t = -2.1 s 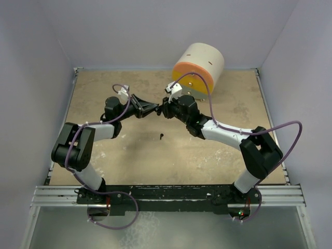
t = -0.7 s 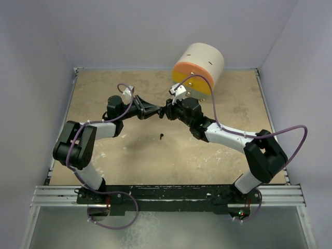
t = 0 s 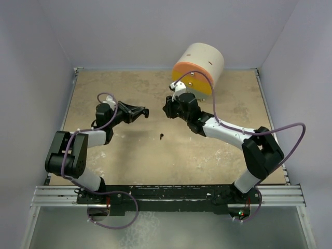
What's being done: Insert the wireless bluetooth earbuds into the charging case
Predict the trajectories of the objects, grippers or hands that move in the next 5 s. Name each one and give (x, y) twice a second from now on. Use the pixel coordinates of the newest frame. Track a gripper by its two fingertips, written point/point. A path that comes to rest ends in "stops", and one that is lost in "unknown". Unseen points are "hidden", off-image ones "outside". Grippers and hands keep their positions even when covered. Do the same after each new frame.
black round charging case: (146, 113) (142, 117) (142, 120) stops
robot's left gripper: (143, 110)/(144, 109) (139, 114)/(140, 113) (139, 118)/(139, 116) stops
robot's right gripper: (163, 109)/(167, 107) (157, 134)/(162, 132) stops

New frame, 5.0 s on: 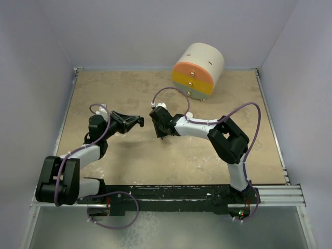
black round charging case: (141, 122) (141, 122) (141, 122) (143, 122) (148, 119) (150, 114) stops
robot's left gripper: (138, 119)/(138, 117) (138, 119)/(138, 118) (138, 119)/(138, 118) (139, 120)/(139, 118) (145, 116)/(145, 115) (146, 112)/(146, 110) (147, 111)/(147, 109) stops
robot's right gripper: (159, 135)/(163, 133) (158, 136)/(162, 135) (159, 136)/(161, 135) (160, 128)/(162, 128) (157, 99)/(159, 99) (154, 99)/(155, 98) (152, 103)/(153, 101) (151, 104)/(152, 103) stops

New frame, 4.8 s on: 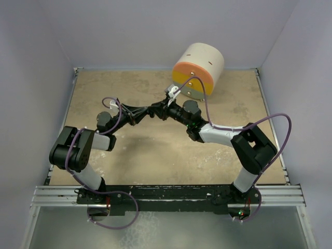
black round charging case: (151, 113) (151, 112) (152, 112) (150, 110) (147, 106) (148, 107) (148, 111) (146, 114) (143, 116) (141, 118) (141, 118)
robot's left gripper: (148, 110)/(148, 108) (148, 110)/(148, 108) (148, 109)/(148, 108) (146, 108)/(146, 106) (142, 104)/(141, 102) (145, 106)/(145, 104) (145, 112)/(144, 110) (144, 114)/(144, 112) (140, 115)/(141, 113) (137, 116)/(139, 115) (132, 117)/(138, 111)
robot's right gripper: (150, 107)/(151, 105) (150, 107)/(151, 105) (150, 109)/(153, 105) (158, 105)/(173, 98) (150, 122)/(165, 114) (145, 119)/(160, 111) (147, 115)/(163, 109) (164, 111)/(181, 109) (171, 107)/(189, 106) (176, 106)/(194, 106) (179, 106)/(197, 105)

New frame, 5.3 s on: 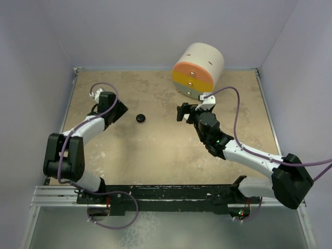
robot's left gripper: (120, 115)/(127, 108) (106, 108)/(115, 101) stops

